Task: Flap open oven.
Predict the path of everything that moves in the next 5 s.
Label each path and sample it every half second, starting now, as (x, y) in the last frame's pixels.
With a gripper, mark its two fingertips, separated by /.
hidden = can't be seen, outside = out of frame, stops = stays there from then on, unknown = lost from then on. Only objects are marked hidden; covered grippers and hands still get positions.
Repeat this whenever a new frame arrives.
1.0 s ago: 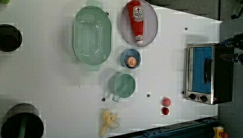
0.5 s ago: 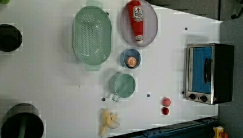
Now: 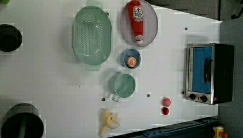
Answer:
blue oven door: (200, 70) (200, 70) (200, 70) (200, 70) (200, 70) (200, 70) (200, 70) (200, 70) (198, 70) (194, 70) (187, 70)
robot gripper: outside (226, 86)/(228, 90) (225, 84)/(225, 87) (224, 80)/(224, 82) (220, 76)/(220, 78) (213, 74)/(213, 75) (209, 72)/(209, 74) (207, 71)/(207, 73) (202, 70)/(202, 72) (194, 69)/(194, 71) (178, 69)/(178, 71)

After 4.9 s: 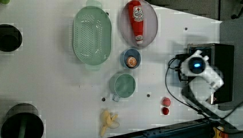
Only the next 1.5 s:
blue oven door: (188, 70) (184, 70) (182, 69) (182, 69)
robot gripper: (180, 69)/(180, 71) (173, 69)/(173, 72) (168, 69)/(168, 71) (167, 68)/(167, 71)

